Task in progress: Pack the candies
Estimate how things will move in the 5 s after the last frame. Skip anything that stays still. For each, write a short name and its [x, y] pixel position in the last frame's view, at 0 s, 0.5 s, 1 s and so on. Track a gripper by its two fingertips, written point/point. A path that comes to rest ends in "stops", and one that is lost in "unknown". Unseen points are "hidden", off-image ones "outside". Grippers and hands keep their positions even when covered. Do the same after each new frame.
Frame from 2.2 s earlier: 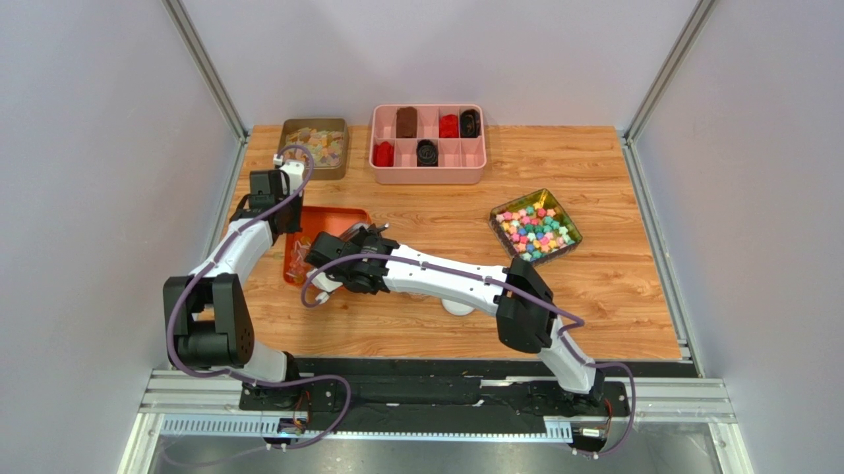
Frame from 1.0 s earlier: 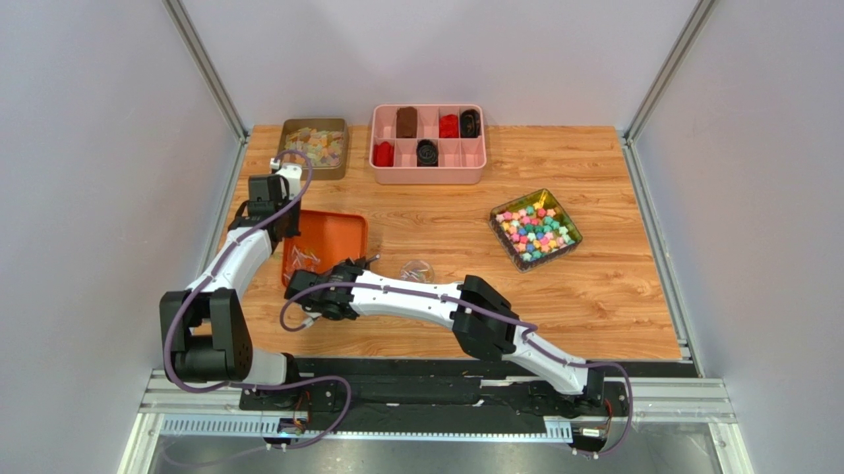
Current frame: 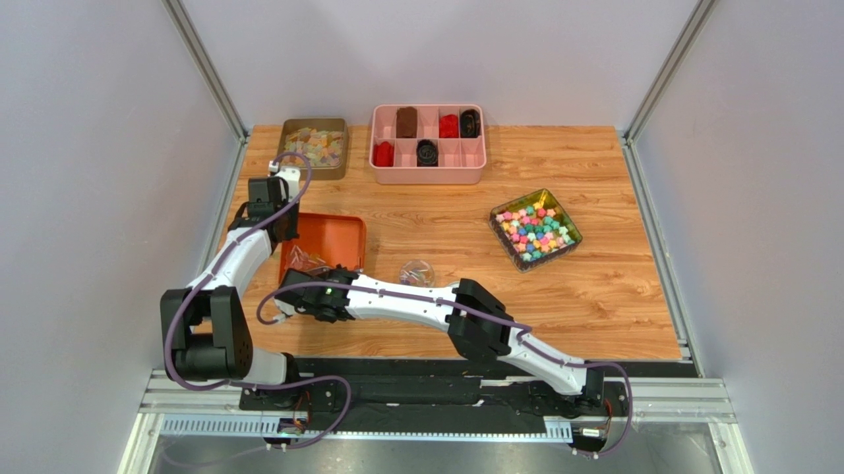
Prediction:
metal scoop: [326, 282] hidden hidden hidden hidden [319, 278] [319, 276] [319, 274] [320, 269] [354, 273] [402, 273]
robot's right gripper: [346, 273]/[345, 272] [346, 282]/[346, 281] [356, 275]/[356, 274] [341, 279]/[341, 278] [342, 282]/[342, 281] [343, 283]/[343, 282] [350, 279]/[351, 278] [352, 277]/[352, 275] [351, 270]/[351, 269] [383, 272]/[383, 271] [438, 271]/[438, 270]

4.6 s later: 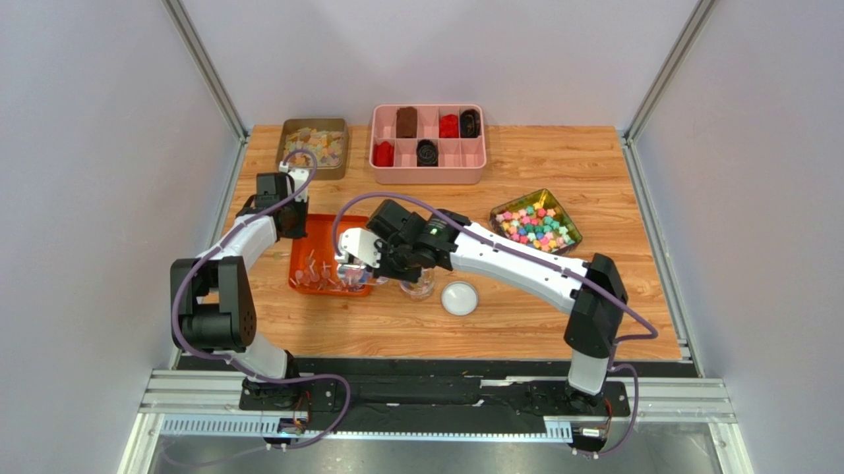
orange tray: [332, 254] [329, 254] [312, 256] [311, 260] [307, 266] stops
metal scoop: [364, 274] [415, 273] [427, 277] [429, 278] [429, 277] [427, 275] [426, 274] [422, 271] hidden [327, 259] hidden
robot's left gripper: [302, 231]/[302, 231] [301, 230]/[301, 230] [288, 231]/[288, 231] [286, 236]/[286, 236] [283, 242]/[283, 242] [278, 245]/[285, 247] [278, 244]/[287, 246] [281, 247]/[290, 248] [278, 241]/[297, 244] [259, 225]/[286, 229] [256, 226]/[290, 230]
robot's right gripper: [398, 274]/[398, 273] [448, 273]/[448, 271] [467, 272]/[467, 271] [474, 271]/[474, 269] [476, 266]/[476, 265] [480, 263]/[480, 262] [478, 262]/[478, 260] [475, 254]/[474, 253] [419, 234]/[418, 232] [375, 242]/[375, 240] [420, 221]/[420, 220]

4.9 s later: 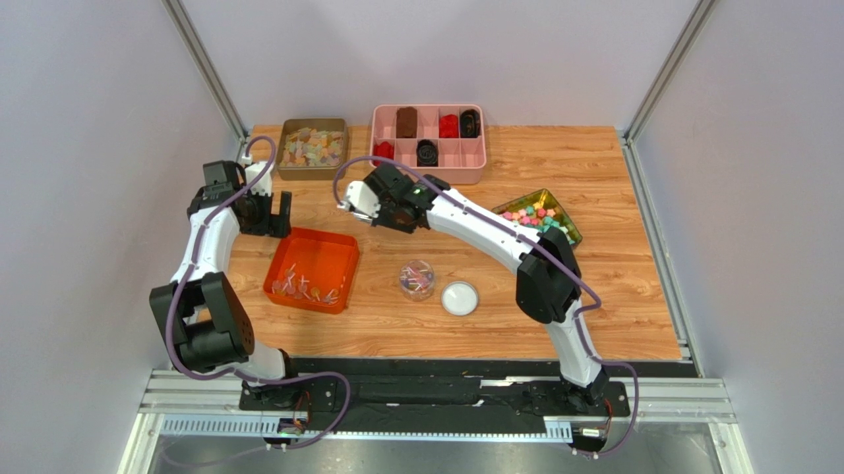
orange tray: [311, 270] [311, 270] [311, 270] [311, 270] [311, 270] [311, 270] [311, 270] [309, 269] [299, 267] [290, 265] [287, 265]
robot's left gripper: [256, 227]/[290, 231] [259, 217]/[293, 222] [270, 216]/[302, 224] [299, 216]/[326, 231] [317, 227]/[342, 246] [320, 239]/[345, 261] [328, 244]/[352, 266] [326, 252]/[350, 273] [311, 250]/[336, 271] [299, 248]/[325, 268] [303, 241]/[329, 262]
robot's right gripper: [405, 220]/[406, 219] [451, 229]/[452, 228] [454, 227]/[454, 226] [452, 230]/[455, 224] [455, 231]/[461, 215] [478, 277]/[484, 259] [472, 291]/[479, 274] [475, 290]/[482, 274] [477, 293]/[485, 278] [473, 294]/[479, 282] [473, 291]/[474, 290]

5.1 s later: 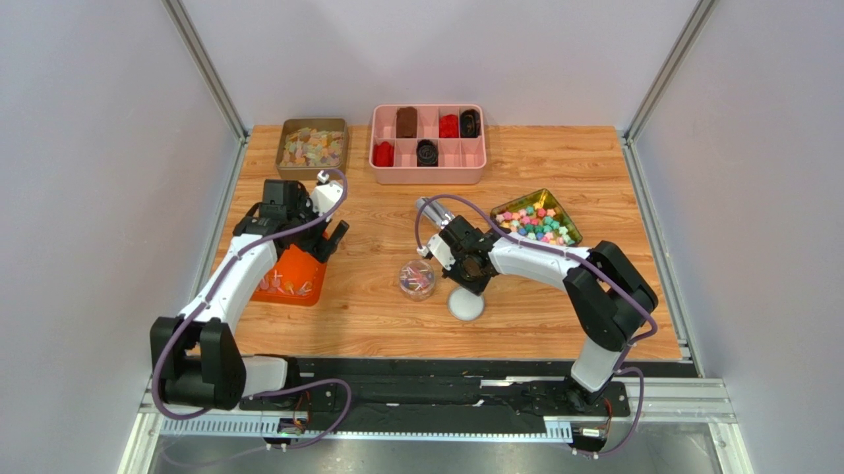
white round lid: [466, 303] [460, 282] [438, 250] [422, 228] [418, 232] [415, 237] [413, 240] [414, 241] [410, 237] [413, 214] [415, 195]
robot's left gripper: [308, 228]/[335, 249] [330, 216]/[350, 245] [358, 195]/[370, 233] [388, 206]/[389, 245] [406, 215]/[400, 251] [412, 228]/[405, 255] [411, 243]/[408, 254] [412, 248]/[411, 252] [409, 248]/[408, 252] [419, 225]/[420, 229] [415, 204]/[416, 207]
robot's right gripper: [473, 290]/[473, 290] [468, 268]/[468, 268] [448, 240]/[448, 240] [431, 215]/[431, 215] [425, 220]/[425, 220] [421, 227]/[421, 227] [419, 229]/[419, 229] [419, 233]/[421, 230] [438, 225]/[449, 204] [474, 226]/[496, 193] [455, 230]/[476, 188]

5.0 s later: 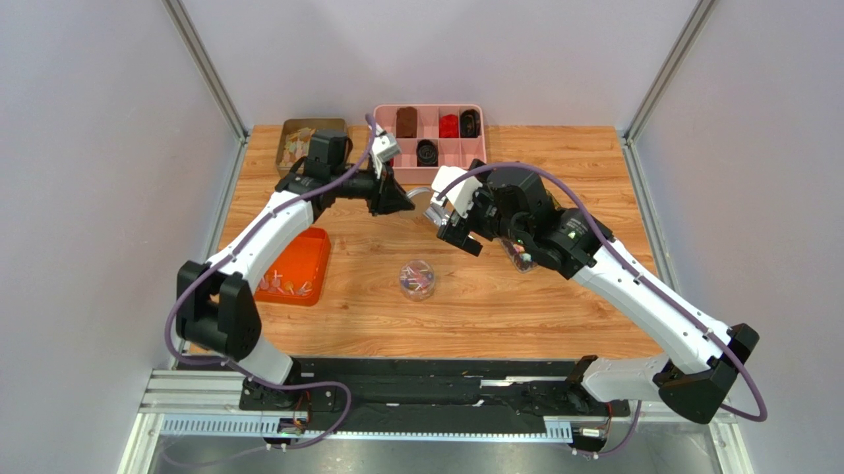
robot's left gripper: [415, 204]/[416, 207] [423, 197]/[424, 198] [424, 195]/[424, 196] [424, 194]/[423, 195] [423, 193]/[423, 194] [422, 193]/[422, 194] [420, 190]/[418, 194] [388, 193]/[397, 209] [395, 254]/[406, 279] [400, 262]/[410, 290] [410, 274]/[422, 302]
robot's right gripper: [455, 230]/[476, 188] [433, 234]/[450, 192] [423, 229]/[444, 190] [418, 228]/[441, 192] [417, 223]/[441, 189] [418, 221]/[439, 192] [415, 224]/[435, 194] [436, 220]/[457, 190] [450, 217]/[472, 188] [452, 217]/[475, 188] [457, 208]/[480, 178]

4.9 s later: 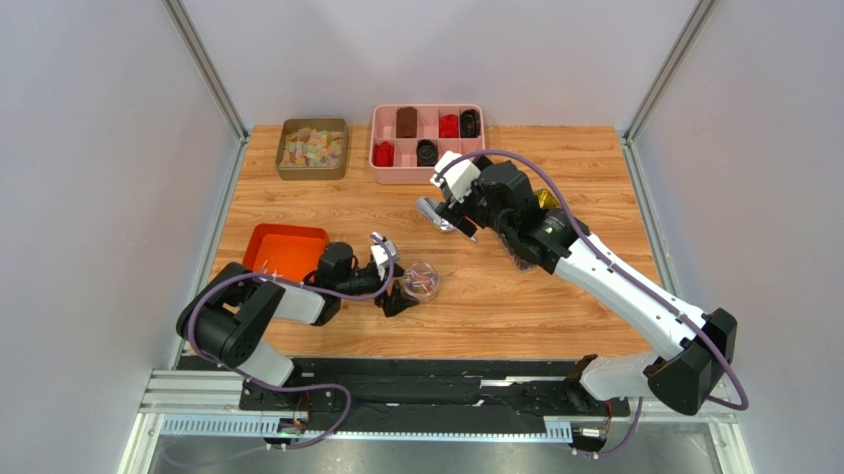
clear round jar: [421, 282] [434, 284] [453, 285] [462, 287] stops
robot's left gripper: [408, 274]/[420, 301] [425, 278]/[435, 305] [457, 275]/[465, 305] [453, 278]/[461, 310] [457, 278]/[465, 311] stops
robot's right gripper: [457, 210]/[481, 180] [462, 221]/[483, 191] [476, 249]/[494, 220] [474, 264]/[490, 235] [478, 292]/[489, 263] [473, 302]/[483, 274] [471, 303]/[482, 277] [470, 303]/[481, 277] [470, 303]/[481, 277] [473, 296]/[486, 270] [474, 296]/[490, 273]

